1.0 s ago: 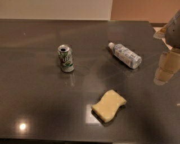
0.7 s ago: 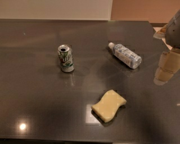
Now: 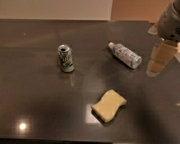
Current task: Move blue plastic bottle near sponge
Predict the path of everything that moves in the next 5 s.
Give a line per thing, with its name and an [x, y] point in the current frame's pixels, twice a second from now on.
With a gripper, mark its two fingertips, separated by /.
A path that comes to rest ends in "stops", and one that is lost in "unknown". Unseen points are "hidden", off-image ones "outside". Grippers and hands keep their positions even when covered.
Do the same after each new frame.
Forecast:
robot gripper: [151, 74]/[150, 32] [142, 65]/[144, 28] [134, 56]/[141, 26] [130, 54]/[140, 26] [127, 51]/[138, 28] [124, 53]/[137, 32] [123, 56]/[137, 37] [123, 60]/[137, 42] [123, 64]/[138, 48] [126, 64]/[137, 50] [128, 64]/[135, 53]

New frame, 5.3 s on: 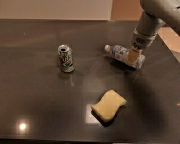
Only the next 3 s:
blue plastic bottle: [126, 56] [128, 63] [129, 69] [127, 76] [126, 80] [126, 81] [128, 83]
robot gripper: [130, 64]/[134, 55] [133, 72]/[137, 61] [137, 80]/[140, 67] [136, 86]/[139, 72] [136, 90]/[138, 76] [137, 93]/[139, 74] [138, 100]/[138, 68]

